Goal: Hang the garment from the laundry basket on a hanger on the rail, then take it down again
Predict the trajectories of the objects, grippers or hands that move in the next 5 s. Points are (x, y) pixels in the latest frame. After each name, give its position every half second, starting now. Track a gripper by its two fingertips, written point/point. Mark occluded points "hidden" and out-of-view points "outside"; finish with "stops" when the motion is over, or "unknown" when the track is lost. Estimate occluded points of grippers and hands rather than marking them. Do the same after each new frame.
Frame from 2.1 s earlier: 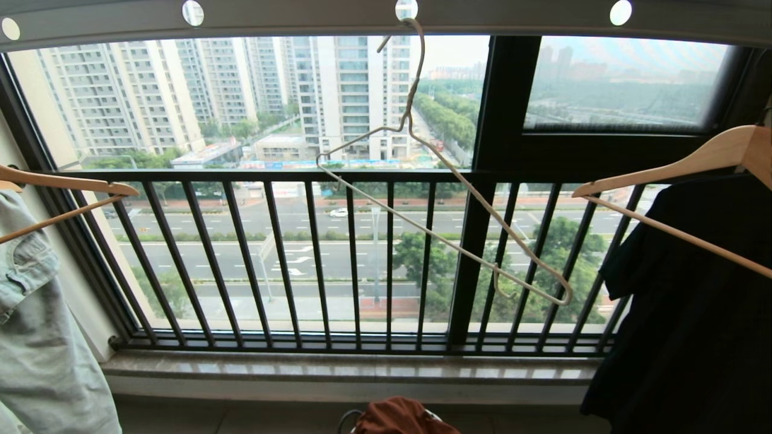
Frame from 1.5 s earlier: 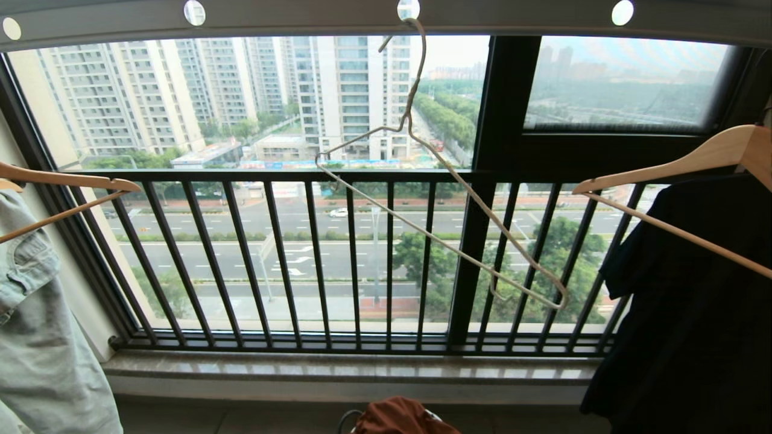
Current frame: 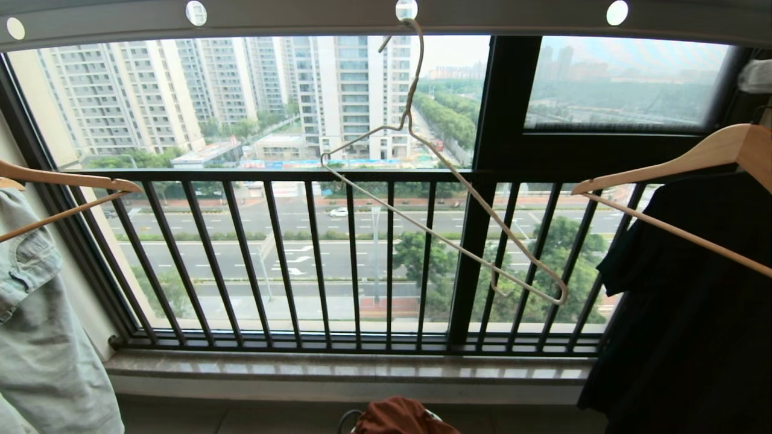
white wire hanger: (438, 182) (441, 183) (440, 186) (441, 183) (434, 182) (425, 180) (426, 178) (431, 171) (436, 162) (451, 160) (489, 181)
robot's right gripper: (741, 84)/(741, 85) (526, 147)/(544, 144) (450, 179)/(494, 165) (418, 197)/(473, 175) (395, 201)/(453, 173) (390, 206)/(447, 176) (407, 197)/(437, 181) (422, 189)/(425, 187) (428, 182)/(431, 180) (445, 176)/(448, 174) (479, 192)/(482, 190)

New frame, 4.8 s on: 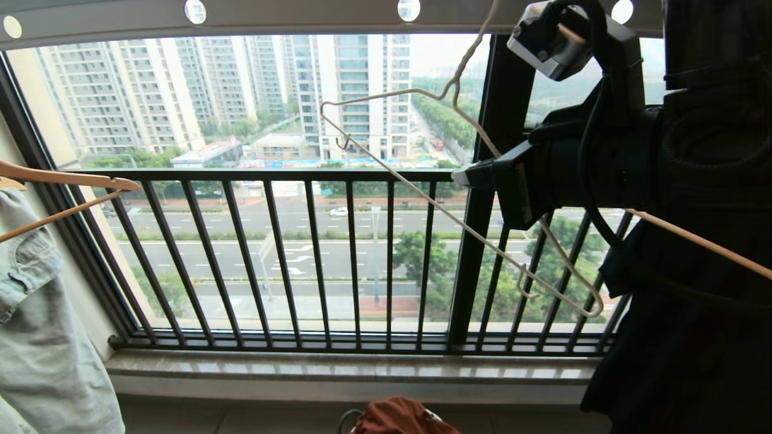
white wire hanger: (466, 162) (521, 210) (537, 256) (498, 287) (477, 306) (480, 305) (484, 304) (490, 298) (496, 293) stops
brown drawstring shorts: (404, 421) (404, 421) (404, 421) (404, 421) (404, 420) (404, 419) (404, 418) (406, 414) (408, 410) (410, 405) (414, 397)
robot's right gripper: (461, 179)/(464, 177) (514, 238)/(517, 236) (527, 284)/(529, 281) (496, 311)/(498, 308) (475, 325)/(477, 322) (478, 323)/(480, 321) (486, 316)/(488, 313) (492, 311)/(494, 308) (497, 306)/(499, 303) stops

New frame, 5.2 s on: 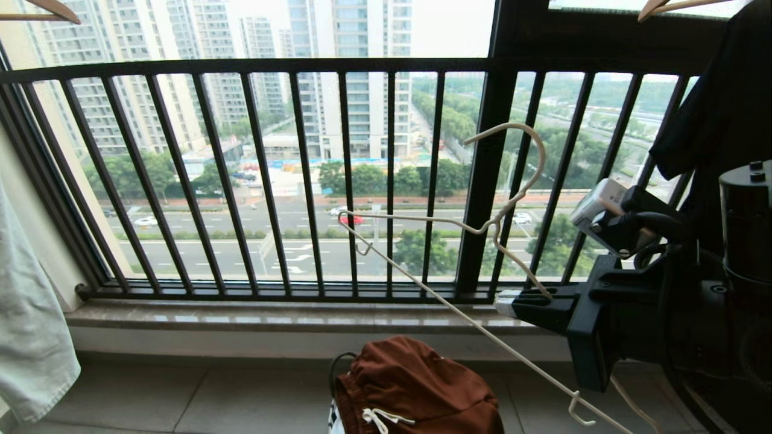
white wire hanger: (502, 289) (503, 288) (506, 287) (509, 285) (514, 280) (516, 277) (522, 272) (526, 268) (528, 264) (532, 250) (537, 233)
brown drawstring shorts: (415, 393) (418, 382) (420, 377) (420, 377) (420, 377) (420, 374) (421, 367) (422, 360) (423, 353) (425, 350) (428, 347)
robot's right gripper: (502, 305)/(504, 303) (503, 306)/(505, 303) (506, 305)/(508, 302) (510, 302)/(512, 299) (513, 297)/(515, 294) (514, 296)/(516, 294) (519, 292)/(521, 290) (523, 289)/(525, 287) (525, 287)/(527, 284) (527, 285)/(529, 283) (531, 279)/(533, 276)

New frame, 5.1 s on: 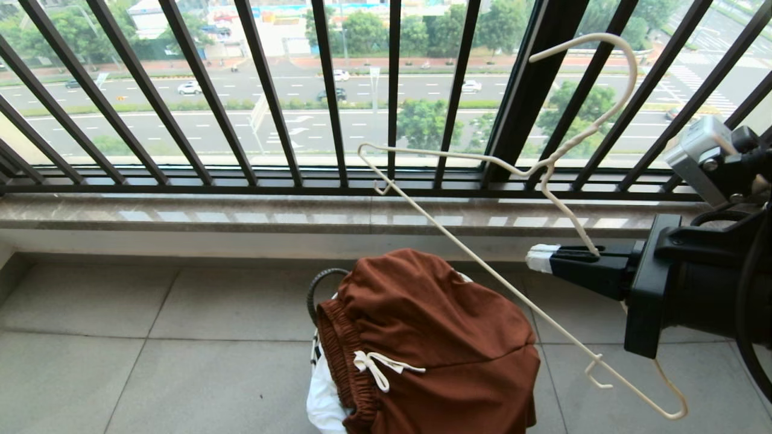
white wire hanger: (538, 229) (537, 219) (530, 228) (534, 217) (528, 210) (522, 203) (515, 197) (507, 207) stops
robot's left gripper: outside outside outside outside (109, 398)/(112, 399) (213, 405)/(216, 406) (302, 398)/(304, 399) (348, 405)/(350, 406) (333, 417)/(360, 433) (347, 395)/(389, 421) (347, 400)/(395, 431)
robot's right gripper: (532, 264)/(534, 261) (525, 263)/(527, 260) (521, 270)/(523, 267) (526, 262)/(528, 259) (530, 256)/(533, 253) (531, 229)/(533, 226) (514, 227)/(517, 225) (505, 234)/(507, 232) stops

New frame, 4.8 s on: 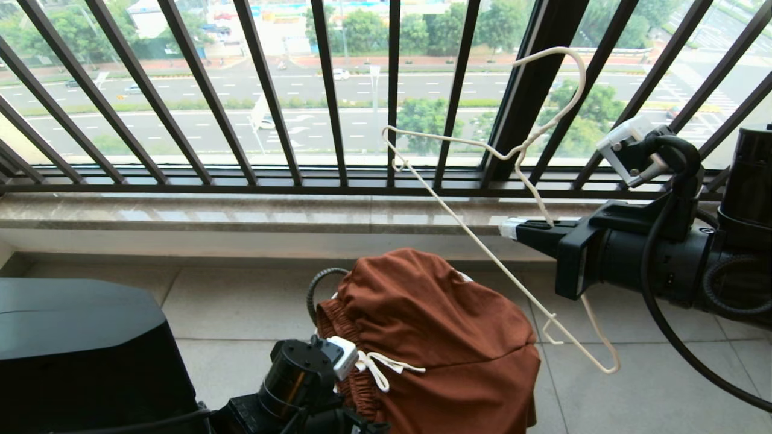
white wire hanger: (505, 207) (505, 209) (504, 209) (503, 209) (502, 211) (503, 209) (514, 195) (540, 160) (553, 144) (549, 145) (545, 153)
brown drawstring shorts: (428, 346) (428, 346) (428, 346) (428, 346) (428, 346) (428, 346) (428, 346) (426, 350) (415, 353) stops
robot's left gripper: (348, 397)/(393, 425) (348, 401)/(397, 433) (360, 393)/(410, 427) (362, 402)/outside (375, 400)/(406, 422) (388, 413)/(390, 414) (380, 403)/(382, 405) (364, 357)/(367, 359) (308, 351)/(311, 354) (325, 328)/(329, 330) (381, 308)/(384, 308)
robot's right gripper: (505, 232)/(507, 230) (504, 232)/(507, 230) (503, 232)/(506, 231) (503, 232)/(505, 231) (501, 234)/(504, 232) (502, 233)/(504, 231) (512, 219)/(515, 218) (533, 189)/(536, 188) (545, 174)/(548, 173) (543, 175)/(546, 174) (540, 180)/(543, 179)

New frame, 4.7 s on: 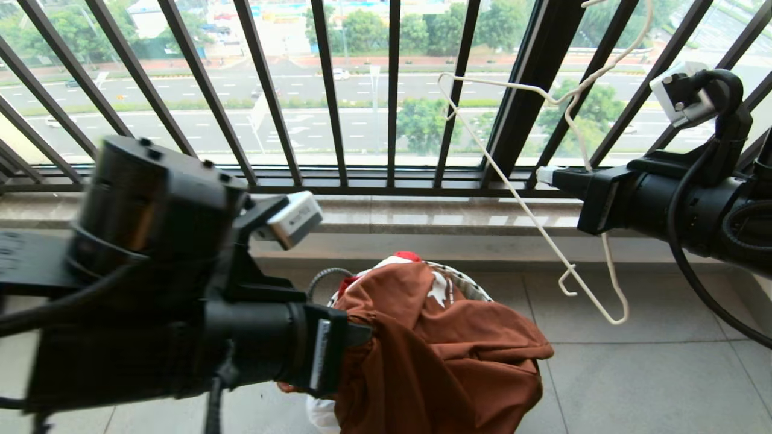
white wire hanger: (548, 148) (542, 157) (538, 164) (538, 164) (538, 164) (538, 164) (537, 165) (534, 170) (528, 183) (523, 194) (518, 198)
robot's left gripper: (370, 331)/(373, 332) (361, 315)/(363, 315) (323, 304)/(326, 303) (316, 309)/(335, 309) (293, 325)/(339, 326) (263, 339)/(322, 349) (248, 322)/(282, 337) (234, 298)/(235, 300) (243, 288)/(243, 290) (265, 289)/(261, 304) (285, 262)/(277, 306)
robot's right gripper: (542, 177)/(545, 177) (536, 184)/(539, 183) (534, 185)/(537, 185) (535, 185)/(537, 185) (535, 185)/(537, 184) (535, 185)/(537, 184) (535, 185)/(537, 184) (530, 190)/(533, 190) (519, 201)/(522, 201) (513, 208)/(516, 207) (508, 212)/(510, 212)

